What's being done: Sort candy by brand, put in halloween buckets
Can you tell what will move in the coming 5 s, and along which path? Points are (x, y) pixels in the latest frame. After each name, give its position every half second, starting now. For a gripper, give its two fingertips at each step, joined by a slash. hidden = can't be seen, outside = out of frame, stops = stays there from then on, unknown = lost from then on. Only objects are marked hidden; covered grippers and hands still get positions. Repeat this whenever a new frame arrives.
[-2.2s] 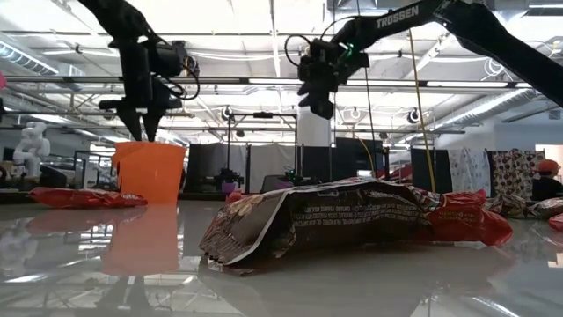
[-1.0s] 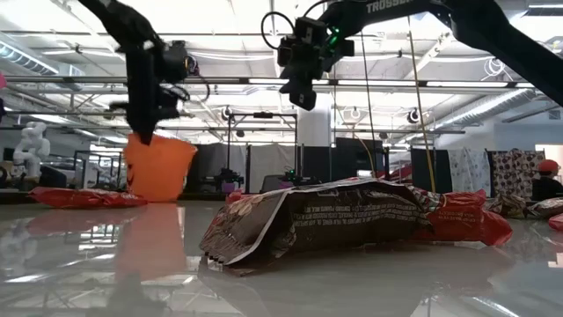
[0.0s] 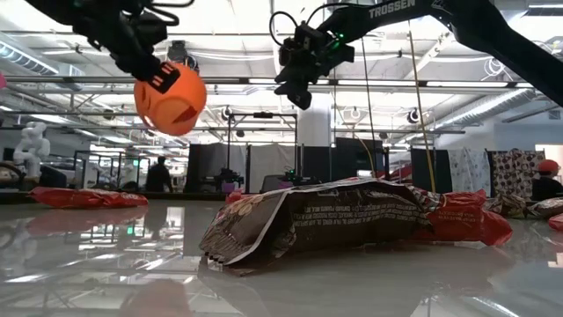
orange halloween bucket: (170, 99) (158, 113) (164, 105) (190, 73) (210, 48) (212, 49) (198, 75) (178, 109) (158, 142) (156, 162) (164, 169)
red KitKat bar: (184, 115) (168, 136) (175, 127) (201, 99) (219, 73) (209, 201) stops
robot's left gripper: (153, 77)/(153, 77) (148, 88)/(148, 89) (170, 77)/(170, 77) (190, 32)/(190, 32) (211, 18)/(211, 18) (209, 18)/(209, 18) (189, 48)/(189, 49) (184, 86)/(184, 86) (150, 131)/(150, 131) (145, 149)/(145, 149) (143, 157)/(147, 157)
robot's right gripper: (274, 81)/(274, 91) (270, 88)/(271, 97) (265, 86)/(265, 95) (255, 78)/(257, 87) (240, 61)/(243, 69) (243, 62)/(245, 71) (262, 88)/(264, 95) (253, 80)/(253, 87) (234, 88)/(234, 93) (222, 149)/(221, 155) (213, 172)/(215, 175)

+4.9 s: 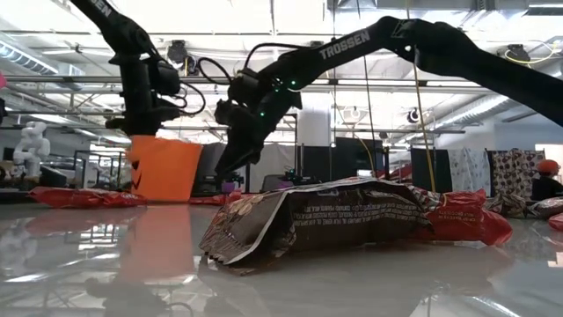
red KitKat bar: (209, 201) (209, 201) (209, 201) (209, 201) (216, 202) (216, 202) (213, 202) (211, 202) (196, 176) (131, 176) (37, 206)
robot's left gripper: (146, 157)/(148, 157) (144, 144)/(153, 141) (157, 79)/(164, 72) (155, 66)/(161, 58) (156, 63)/(161, 56) (146, 64)/(150, 56) (144, 57)/(148, 49) (144, 58)/(147, 50) (144, 58)/(147, 50) (143, 59)/(147, 52) (137, 65)/(140, 59)
robot's right gripper: (215, 170)/(217, 174) (211, 182)/(215, 185) (210, 190)/(216, 191) (220, 203)/(223, 203) (196, 128)/(196, 128) (194, 143)/(199, 146) (194, 194)/(218, 202) (204, 212)/(225, 210) (208, 194)/(209, 194) (142, 84)/(143, 85) outside

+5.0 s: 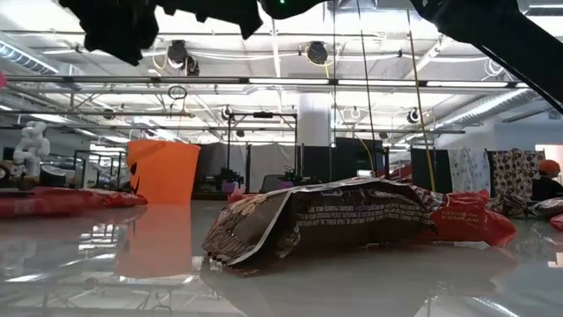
robot's left gripper: (137, 65)/(140, 59) (110, 48)/(116, 37) (109, 32)/(112, 17) (121, 96)/(119, 80) (133, 124)/(117, 111) (129, 184)/(102, 173) (95, 211)/(63, 199) (91, 205)/(90, 205) (149, 50)/(149, 50) outside outside
robot's right gripper: outside (109, 81)/(108, 86) (114, 136)/(116, 152) (226, 131)/(231, 141) (287, 44)/(291, 49) (316, 29)/(317, 33) (313, 28)/(314, 32) (311, 27)/(313, 31) (312, 13)/(313, 18) (308, 3)/(308, 9) (306, 2)/(306, 8)

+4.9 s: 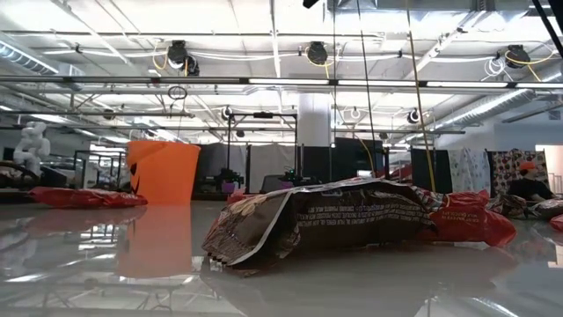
red KitKat bar: (76, 198) (76, 198) (76, 198) (76, 198) (75, 198) (76, 196) (78, 126) hidden hidden hidden hidden
robot's left gripper: outside outside (108, 88)/(101, 82) (78, 170)/(63, 168) (74, 199)/(63, 203) (77, 208)/(69, 210) (85, 158)/(82, 157) outside outside outside (112, 58)/(94, 39)
robot's right gripper: (307, 2)/(306, 8) (299, 1)/(299, 7) outside/(301, 6) outside/(316, 0) (312, 29)/(314, 34) (311, 35)/(312, 40) (311, 35)/(312, 40) (311, 26)/(311, 32) (304, 19)/(304, 25) (297, 16)/(297, 22) (325, 26)/(326, 33)

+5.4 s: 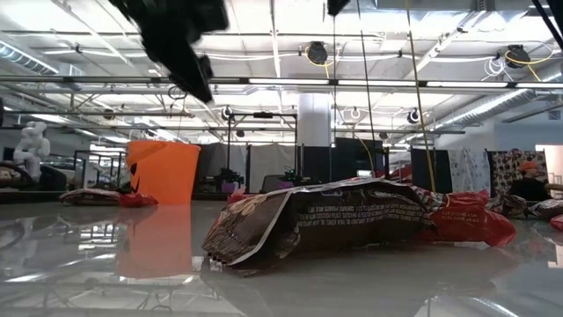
red KitKat bar: (456, 217) (456, 217) (456, 217) (456, 217) (456, 217) (456, 217) (456, 217) (456, 217) (448, 219) (427, 189) (380, 99)
robot's left gripper: (211, 102)/(203, 91) (270, 160)/(269, 160) (300, 190)/(298, 195) (296, 205)/(293, 209) (266, 154)/(265, 154) outside outside outside outside outside (162, 15)/outside
robot's right gripper: (334, 5)/(334, 14) outside/(388, 11) (420, 46)/(421, 57) (435, 69)/(435, 80) (429, 79)/(430, 90) (355, 34)/(355, 48) (431, 51)/(424, 68) (491, 73)/(463, 94) (497, 182)/(460, 192) (490, 260)/(482, 261) (411, 91)/(411, 91)

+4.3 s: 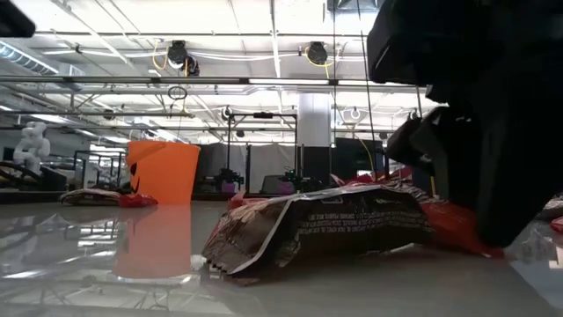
red KitKat bar: (437, 221) (411, 140) (305, 25) (273, 0) hidden hidden (281, 6) (280, 8) (279, 10) (203, 21) (77, 37)
robot's left gripper: outside (113, 32)/(92, 15) outside (253, 1)/outside (253, 12)/outside (264, 3)/outside (272, 18)/outside (281, 24)/outside (280, 14)/(278, 5) outside (4, 13)/outside
robot's right gripper: (505, 255)/(473, 256) (477, 190)/(476, 191) (305, 4)/(305, 4) outside outside (294, 4)/(294, 4) (293, 6)/(293, 6) (289, 14)/(289, 14) (289, 14)/(290, 15) (318, 16)/(319, 45) (336, 48)/(333, 74)

